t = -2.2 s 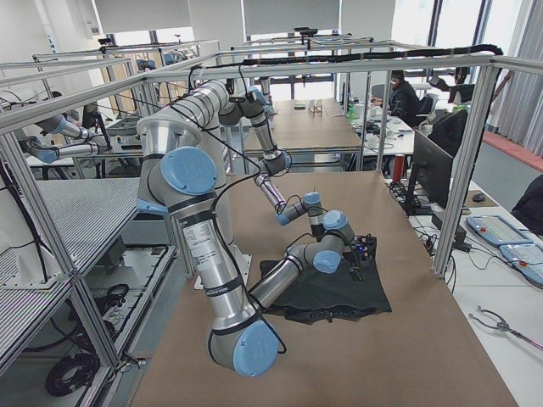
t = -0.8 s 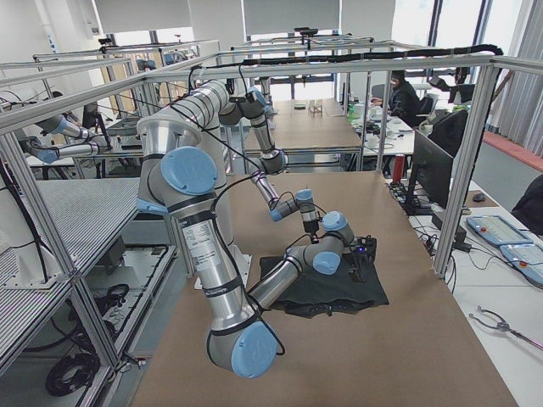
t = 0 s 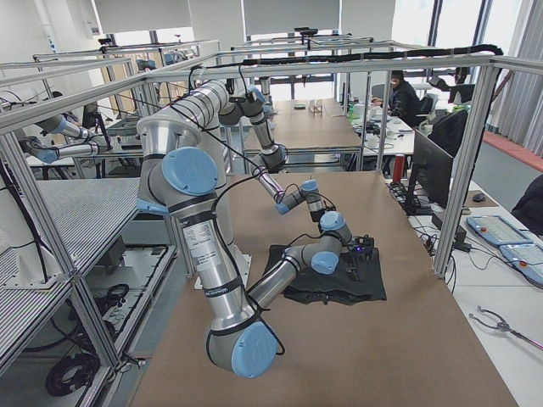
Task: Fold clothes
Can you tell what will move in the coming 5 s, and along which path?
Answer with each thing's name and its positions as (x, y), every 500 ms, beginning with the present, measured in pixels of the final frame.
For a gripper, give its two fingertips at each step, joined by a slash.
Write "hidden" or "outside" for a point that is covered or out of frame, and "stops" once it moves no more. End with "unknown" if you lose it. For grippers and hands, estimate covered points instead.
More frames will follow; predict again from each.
left gripper: (319, 231)/(324, 231) (314, 221)/(319, 220) (293, 236)/(298, 234) (278, 243)/(283, 242) (274, 244)/(279, 242) stops
right gripper: (357, 282)/(360, 279) (349, 281)/(352, 278) (342, 276)/(345, 274) (337, 275)/(341, 273) (337, 276)/(340, 273) (336, 277)/(340, 274) (336, 277)/(339, 275) (322, 282)/(325, 279) (303, 288)/(306, 284) (283, 293)/(287, 289) (281, 294)/(284, 290)

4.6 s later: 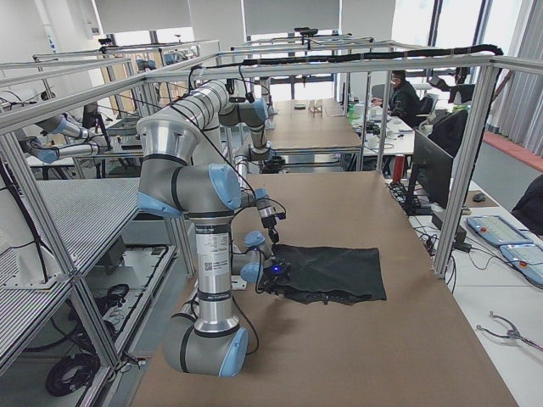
black T-shirt: (326, 274) (326, 274) (326, 274) (326, 274) (325, 272) (324, 271) (326, 271) (329, 273) (333, 274) (341, 275) (346, 278)
left gripper: (274, 244)/(278, 242) (274, 244)/(278, 243) (274, 244)/(278, 243) (274, 243)/(277, 243) (273, 236)/(277, 235) (273, 229)/(276, 228) (282, 225)/(286, 224) (303, 223)/(306, 222) (324, 223)/(327, 221) (346, 229)/(350, 227) (361, 236)/(364, 235)
right gripper: (281, 294)/(284, 290) (281, 294)/(284, 290) (281, 294)/(284, 291) (281, 292)/(283, 290) (280, 282)/(283, 279) (280, 271)/(283, 269) (288, 266)/(291, 265) (306, 268)/(309, 266) (324, 270)/(326, 269) (341, 281)/(343, 279) (354, 290)/(357, 288)

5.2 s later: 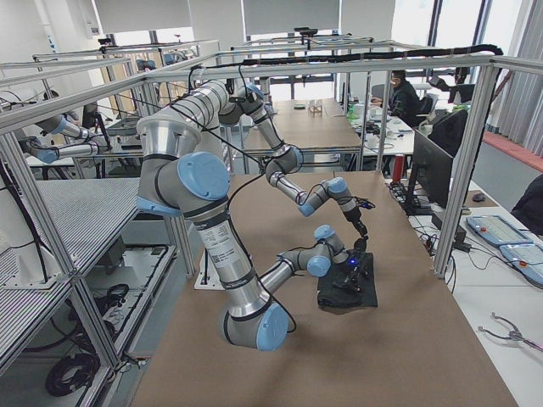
left gripper: (364, 239)/(367, 237) (368, 233)/(371, 231) (371, 227)/(374, 224) (370, 226)/(374, 223) (369, 225)/(373, 224) (368, 225)/(373, 223) (368, 225)/(372, 223) (368, 224)/(372, 223) (367, 224)/(372, 222) (366, 204)/(370, 203) (363, 181)/(367, 179)
right gripper: (358, 293)/(361, 290) (346, 290)/(350, 287) (335, 287)/(339, 284) (336, 287)/(340, 284) (342, 286)/(346, 283) (352, 284)/(355, 281) (363, 288)/(366, 286) (377, 301)/(380, 299) (390, 314)/(393, 312) (417, 361)/(422, 360) (441, 405)/(450, 405)

